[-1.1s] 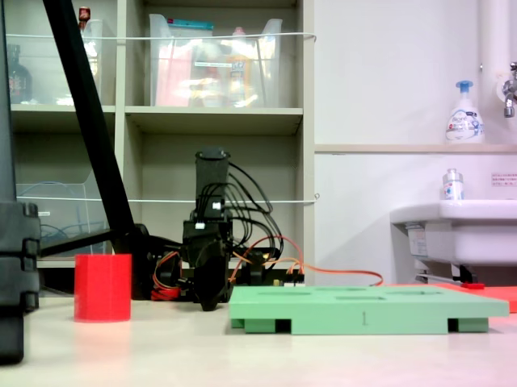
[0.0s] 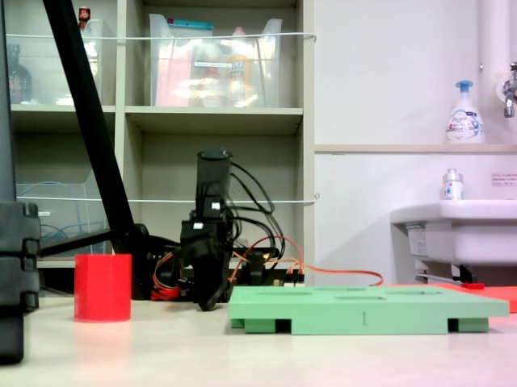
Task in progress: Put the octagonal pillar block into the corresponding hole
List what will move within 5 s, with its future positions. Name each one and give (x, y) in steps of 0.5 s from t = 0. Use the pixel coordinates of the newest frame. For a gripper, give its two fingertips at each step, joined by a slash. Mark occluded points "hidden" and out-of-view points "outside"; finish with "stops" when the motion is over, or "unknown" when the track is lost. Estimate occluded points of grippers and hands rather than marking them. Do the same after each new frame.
red octagonal pillar block: (103, 288) (103, 288) (103, 288) (103, 288) (103, 288) (104, 287) (106, 284) (140, 257) (238, 226) (321, 238) (334, 250)
gripper: (204, 349)/(209, 327) (187, 336)/(194, 321) (174, 239)/(181, 232) (155, 230)/(160, 231) (149, 248)/(152, 263) (151, 266)/(152, 281) (151, 263)/(152, 279) (157, 237)/(165, 241) (215, 222)/(264, 222) (264, 230)/(318, 233) (275, 237)/(326, 242)

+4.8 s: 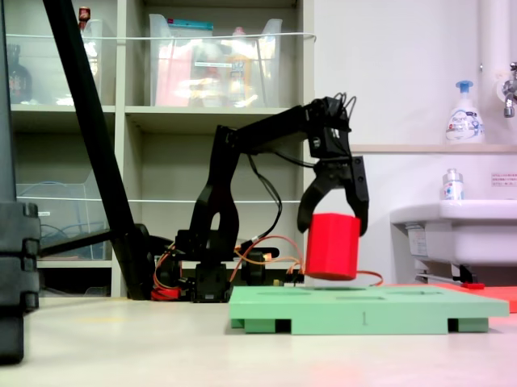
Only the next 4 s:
red octagonal pillar block: (333, 247) (336, 255) (340, 258) (343, 272) (341, 283) stops
gripper: (272, 234)/(324, 238) (277, 242)/(327, 247) (283, 247)/(332, 252) (287, 256)/(336, 262) (284, 261)/(336, 267) (265, 230)/(344, 237) (232, 162)/(265, 117) (202, 295)/(206, 256) (210, 348)/(212, 327)

